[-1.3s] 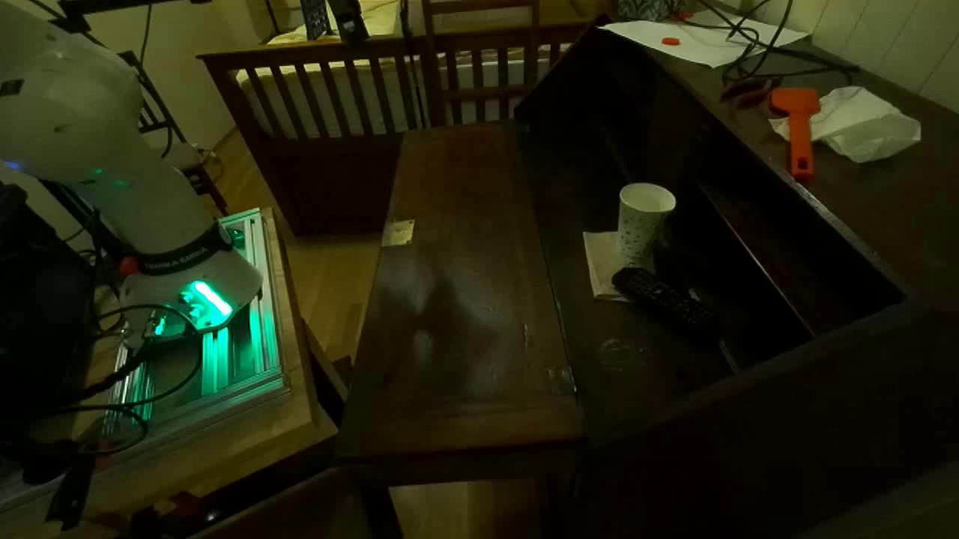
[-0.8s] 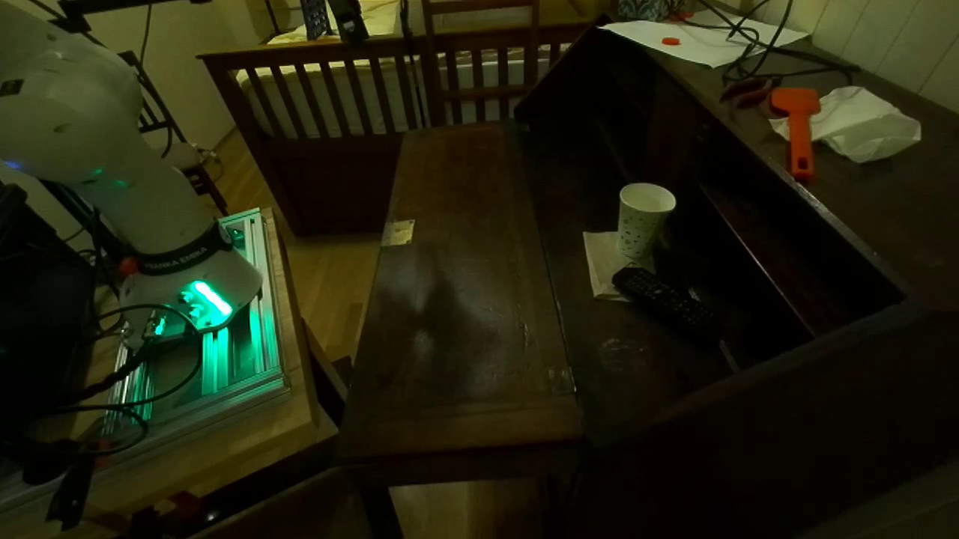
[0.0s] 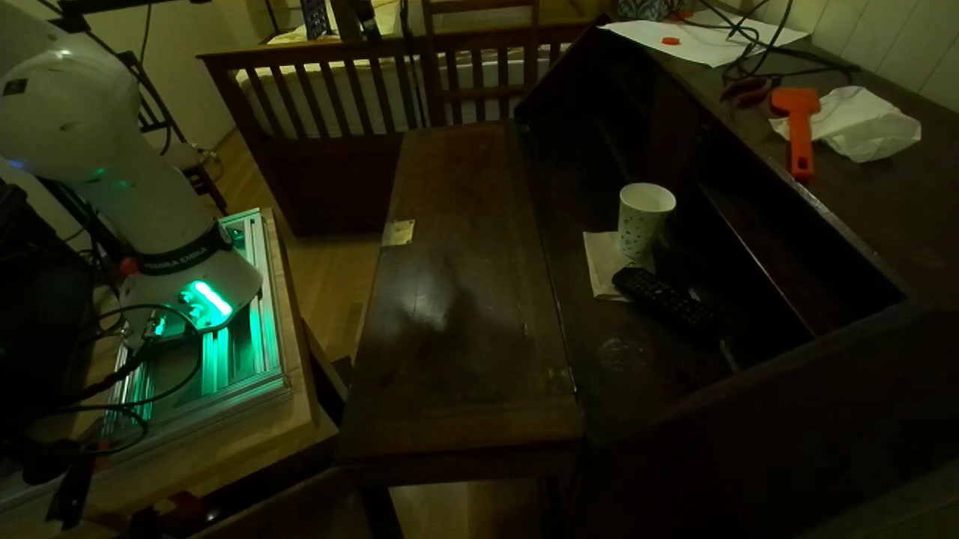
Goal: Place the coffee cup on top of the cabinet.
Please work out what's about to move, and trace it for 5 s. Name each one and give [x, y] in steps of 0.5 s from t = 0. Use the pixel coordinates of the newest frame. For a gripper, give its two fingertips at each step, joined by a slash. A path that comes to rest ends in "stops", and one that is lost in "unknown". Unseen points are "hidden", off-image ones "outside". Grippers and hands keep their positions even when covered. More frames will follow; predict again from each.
white dotted paper coffee cup: [643, 223] [643, 223] [643, 223] [643, 223] [643, 223] [643, 223] [643, 223] [643, 223] [643, 222] [630, 204] [616, 184]
black robot gripper: [360, 43]/[376, 39] [417, 74]/[448, 69] [466, 102]/[511, 93] [480, 109]/[528, 96] [523, 136]/[575, 117] [571, 174]/[618, 157] [603, 201]/[645, 185] [614, 213]/[646, 204] [629, 209]/[639, 205] [615, 189]/[622, 186] [596, 167]/[603, 163]

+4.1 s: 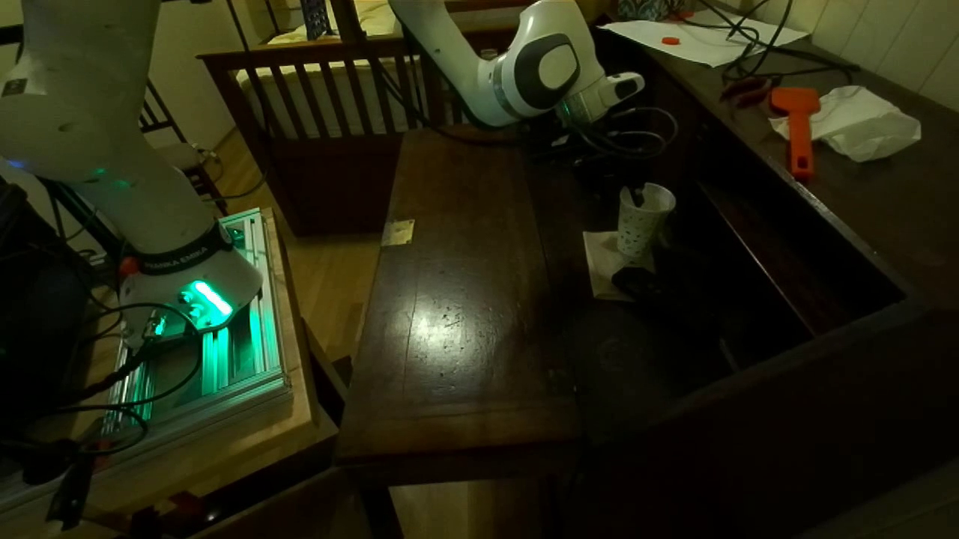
white dotted paper coffee cup: [643, 222] [628, 202] [614, 182] [580, 109] hidden hidden hidden [688, 4] [693, 9] [697, 15] [698, 16]
black robot gripper: [631, 208]/[638, 205] [612, 186]/[620, 183] [593, 164]/[601, 160] [554, 89]/[562, 84] outside outside outside outside outside outside outside

